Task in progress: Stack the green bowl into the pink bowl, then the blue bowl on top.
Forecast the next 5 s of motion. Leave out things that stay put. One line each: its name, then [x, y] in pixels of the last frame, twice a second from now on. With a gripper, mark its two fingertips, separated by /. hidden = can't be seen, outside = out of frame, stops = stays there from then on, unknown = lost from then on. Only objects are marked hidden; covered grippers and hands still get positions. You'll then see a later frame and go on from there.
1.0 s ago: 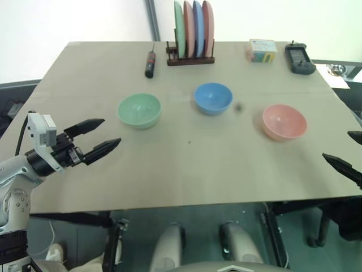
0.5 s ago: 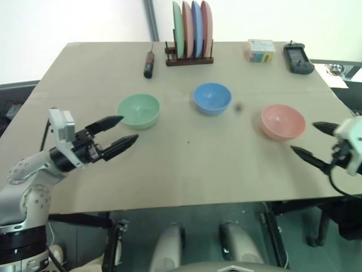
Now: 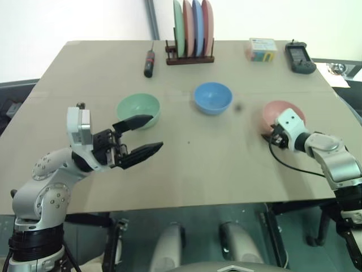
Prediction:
pink bowl: [283, 120] [237, 126] [205, 134] [205, 134] [203, 134] [203, 134] [209, 134] stops
green bowl: [139, 110] [139, 110] [139, 110] [139, 110] [137, 110] [143, 106] [200, 109] [217, 132] [210, 131] stops
blue bowl: [213, 99] [213, 99] [213, 99] [213, 99] [213, 99] [214, 99] [218, 98] [218, 98] [218, 98] [218, 97] [212, 90]
left gripper: [153, 117]/[163, 143] [149, 119]/[160, 144] [144, 121]/[158, 144] [132, 116]/[154, 130] [132, 109]/[151, 127] [138, 102]/[146, 118] [197, 119]/[200, 132] [211, 124]/[206, 151] [195, 77]/[190, 106] [207, 90]/[199, 110] [204, 89]/[198, 104]
right gripper: [272, 126]/[261, 135] [233, 137]/[223, 143] [201, 145]/[194, 160] [209, 115]/[198, 142] [223, 108]/[208, 136] [240, 108]/[224, 136] [288, 129]/[268, 154] [298, 137]/[275, 165] [279, 126]/[257, 154] [278, 129]/[256, 155] [279, 130]/[257, 156]

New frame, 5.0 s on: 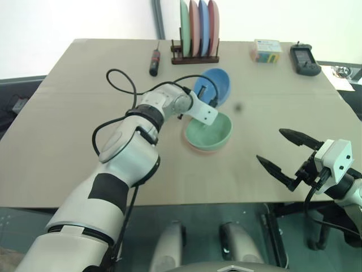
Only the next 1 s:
blue bowl: [212, 89] [212, 108] [213, 126]
left gripper: [204, 87]/[198, 103] [204, 106]/[198, 122] [205, 125]/[198, 141]
right gripper: [279, 130]/[256, 155] [286, 133]/[263, 160] [294, 136]/[270, 164]

